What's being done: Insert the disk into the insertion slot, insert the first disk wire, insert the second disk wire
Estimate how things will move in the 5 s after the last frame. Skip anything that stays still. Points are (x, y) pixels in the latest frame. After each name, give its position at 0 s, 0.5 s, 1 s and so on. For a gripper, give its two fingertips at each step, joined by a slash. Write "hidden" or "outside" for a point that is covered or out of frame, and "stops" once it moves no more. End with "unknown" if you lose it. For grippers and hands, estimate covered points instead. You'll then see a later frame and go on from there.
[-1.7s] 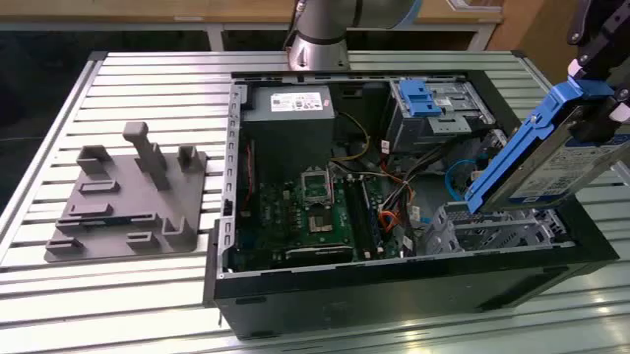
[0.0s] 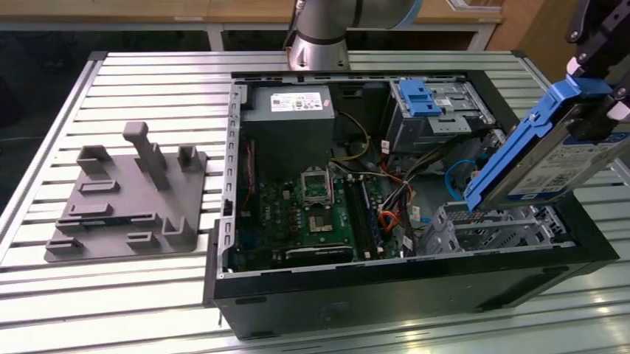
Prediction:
hard disk in blue caddy: (553, 148) (552, 146) (551, 143) (549, 141) (549, 141) (549, 142) (549, 143) (546, 141) (543, 140) stops
gripper: (558, 108)/(578, 132) (554, 102)/(572, 126) (553, 101)/(571, 124) (553, 102)/(572, 125) (554, 103)/(572, 127) (553, 104)/(571, 128) (553, 104)/(571, 128) (551, 103)/(568, 126) (545, 101)/(562, 124) (544, 104)/(560, 127) (543, 107)/(559, 129)

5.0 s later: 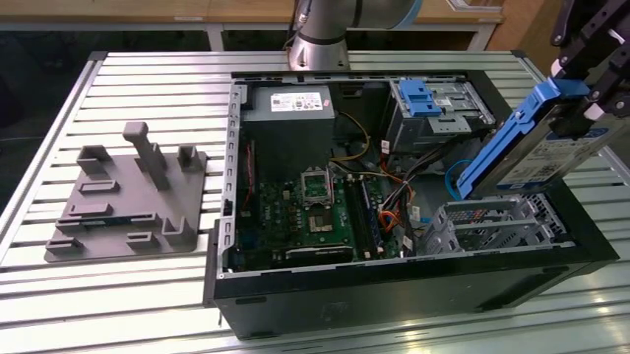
hard disk in blue caddy: (540, 142) (539, 144) (537, 147) (535, 148) (535, 150) (534, 152) (533, 154) (532, 155) (530, 157) stops
gripper: (543, 107)/(559, 129) (541, 110)/(557, 132) (539, 112)/(555, 135) (537, 115)/(553, 137) (536, 116)/(552, 139) (535, 118)/(550, 140) (534, 120)/(549, 142) (532, 122)/(548, 145) (531, 124)/(546, 147) (529, 127)/(544, 149) (528, 129)/(543, 152)

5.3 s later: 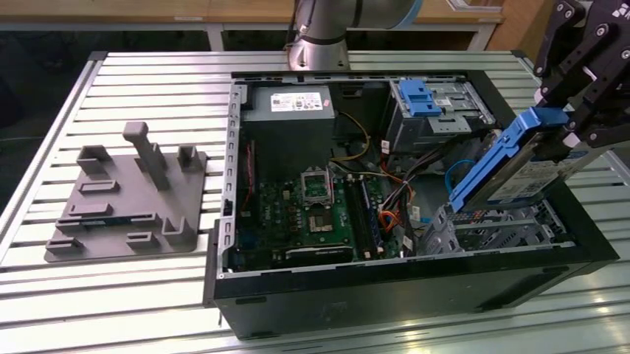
gripper: (528, 131)/(542, 153) (526, 134)/(540, 156) (525, 136)/(539, 158) (523, 139)/(537, 161) (520, 143)/(533, 166) (516, 148)/(530, 170) (514, 150)/(528, 172) (517, 145)/(531, 167) (522, 139)/(537, 161) (524, 139)/(538, 161) (528, 138)/(542, 160)

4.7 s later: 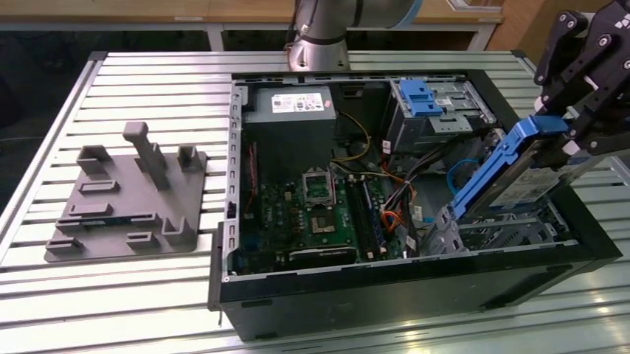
hard disk in blue caddy: (527, 169) (527, 168) (526, 167) (526, 166) (526, 167) (526, 168) (524, 170) (522, 173) (518, 179) (514, 185) (509, 190)
gripper: (526, 139)/(540, 161) (527, 138)/(541, 160) (526, 138)/(541, 160) (525, 136)/(539, 158) (525, 136)/(540, 158) (525, 137)/(540, 159) (525, 139)/(539, 161) (522, 143)/(536, 164) (518, 149)/(531, 170) (512, 155)/(526, 177) (508, 162)/(521, 183)

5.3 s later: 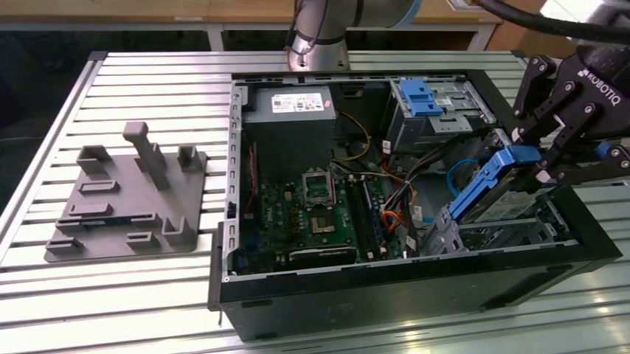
hard disk in blue caddy: (507, 194) (503, 199) (491, 214) (472, 236) stops
gripper: (506, 166)/(519, 187) (502, 172)/(514, 194) (498, 177)/(511, 200) (494, 171)/(515, 208) (494, 169)/(517, 209) (494, 170)/(517, 210) (494, 170)/(517, 210) (494, 171)/(518, 211) (504, 175)/(530, 215) (511, 173)/(536, 212) (516, 172)/(541, 212)

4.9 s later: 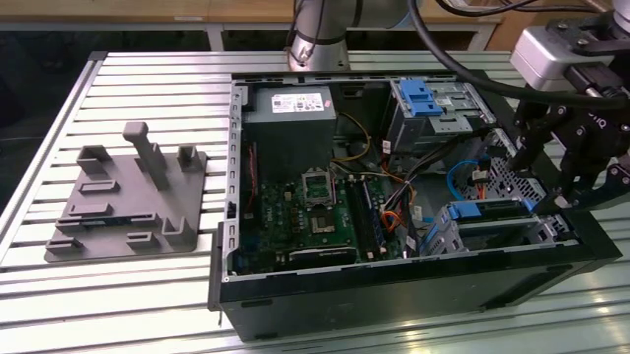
gripper: (516, 172)/(542, 211) (513, 179)/(540, 218) (509, 185)/(538, 223) (500, 170)/(527, 204) (491, 156)/(516, 187) (491, 155)/(517, 183) (494, 157)/(522, 182) (492, 152)/(521, 174) (498, 148)/(527, 169) (507, 147)/(538, 168) (517, 151)/(551, 170)

